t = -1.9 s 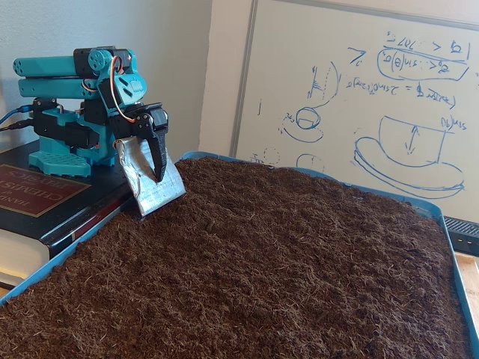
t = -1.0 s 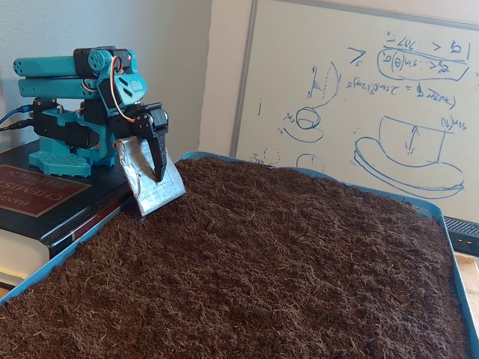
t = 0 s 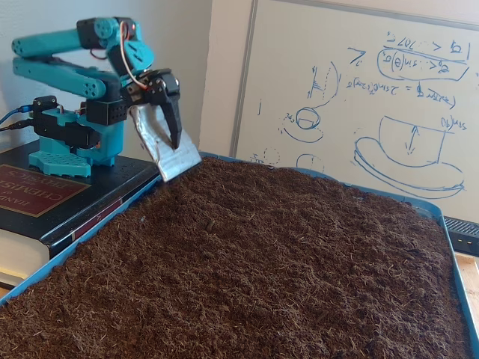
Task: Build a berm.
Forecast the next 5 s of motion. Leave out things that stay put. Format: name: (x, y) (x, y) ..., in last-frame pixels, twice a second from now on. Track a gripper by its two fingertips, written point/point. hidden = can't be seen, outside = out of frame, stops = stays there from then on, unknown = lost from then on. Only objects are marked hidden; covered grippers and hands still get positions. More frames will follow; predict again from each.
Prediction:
silver foil scoop: (165, 142) (207, 126) (208, 149) (190, 156) (192, 162) (201, 171) (215, 180) (236, 180) (254, 177) (250, 174) (232, 170)
black robot gripper: (175, 149)/(168, 150) (215, 132)/(208, 132) (213, 156)/(207, 155) (194, 167)/(188, 164) (195, 174)/(189, 171) (205, 182)/(199, 178) (219, 189)/(213, 186) (243, 188)/(235, 186) (260, 184)/(253, 182) (255, 180)/(248, 179) (235, 178)/(229, 176)

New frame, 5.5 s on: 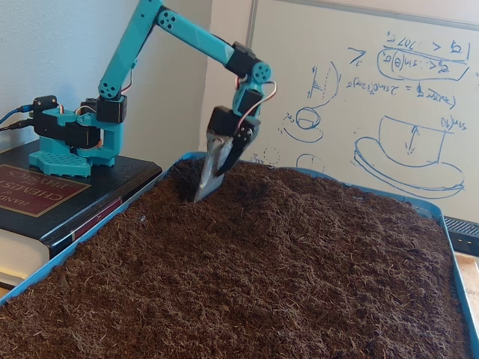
silver foil scoop: (213, 167) (219, 178) (235, 185) (258, 183) (277, 161) (236, 147) (199, 161) (194, 186) (204, 198) (236, 189) (266, 159)
black robot gripper: (216, 176)/(210, 174) (224, 187)/(217, 184) (242, 192)/(235, 190) (267, 190)/(259, 188) (285, 166)/(278, 166) (241, 154)/(234, 152) (203, 170)/(196, 167) (201, 195)/(193, 191) (212, 206)/(203, 203) (243, 199)/(235, 197) (276, 167)/(268, 168)

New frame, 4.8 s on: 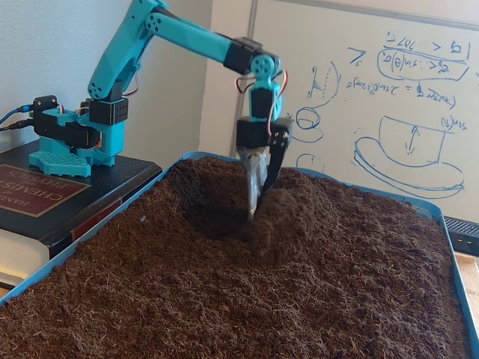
silver foil scoop: (254, 183) (241, 157) (163, 182) (167, 208) (176, 225) (190, 234) (199, 234) (241, 215) (266, 179) (204, 153) (175, 219)
black robot gripper: (261, 194)/(254, 193) (251, 163)/(243, 164) (168, 188)/(161, 186) (174, 215)/(167, 213) (184, 234)/(176, 231) (201, 242)/(191, 239) (211, 242)/(200, 239) (253, 223)/(243, 221) (276, 185)/(268, 186) (209, 160)/(201, 158) (182, 224)/(174, 221)

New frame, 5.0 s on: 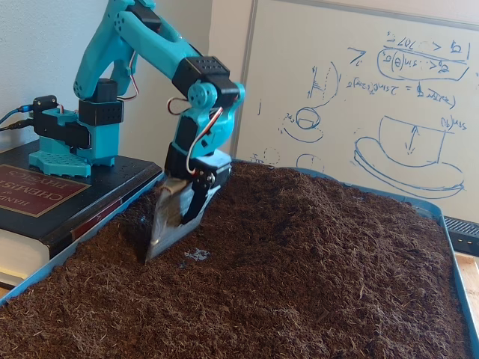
silver foil scoop: (175, 219) (168, 233) (212, 232) (256, 217) (320, 181) (366, 162) (363, 196) (359, 215) (348, 212) (331, 206) (311, 200)
black robot gripper: (182, 224)/(174, 221) (173, 240)/(166, 236) (219, 244)/(211, 240) (265, 226)/(256, 225) (334, 186)/(325, 188) (379, 164)/(371, 167) (374, 196)/(368, 201) (368, 216)/(362, 221) (357, 217)/(350, 220) (338, 214)/(331, 215) (318, 209)/(310, 210)

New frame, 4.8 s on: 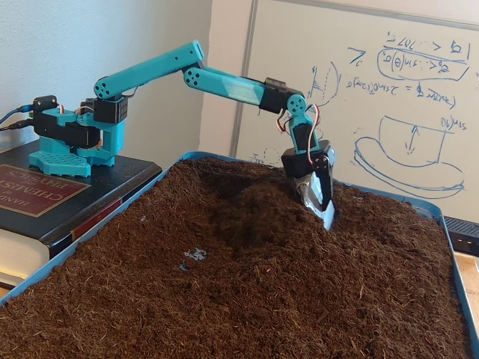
silver foil scoop: (317, 203) (322, 189) (361, 177) (382, 195) (373, 233) (355, 247) (334, 242) (313, 233) (301, 223) (320, 200) (387, 179)
black robot gripper: (324, 211)/(317, 212) (329, 197)/(322, 198) (370, 181)/(363, 184) (393, 196)/(386, 201) (383, 234)/(377, 238) (365, 249)/(357, 253) (344, 247)/(336, 249) (322, 243)/(314, 243) (309, 233)/(300, 232) (328, 205)/(320, 205) (401, 180)/(393, 184)

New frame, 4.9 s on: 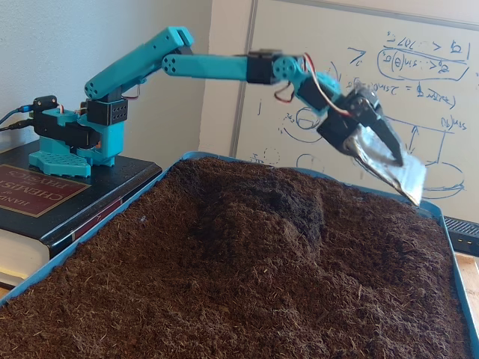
silver foil scoop: (388, 165) (385, 239) (355, 275) (325, 291) (300, 278) (295, 260) (310, 228) (304, 195) (219, 165) (167, 182) (177, 203)
black robot gripper: (401, 165)/(394, 170) (400, 238)/(392, 243) (370, 277)/(362, 280) (339, 295)/(330, 298) (310, 285)/(301, 285) (304, 266)/(295, 266) (321, 236)/(312, 237) (315, 203)/(306, 204) (224, 172)/(216, 170) (172, 184)/(165, 181) (183, 207)/(175, 204)

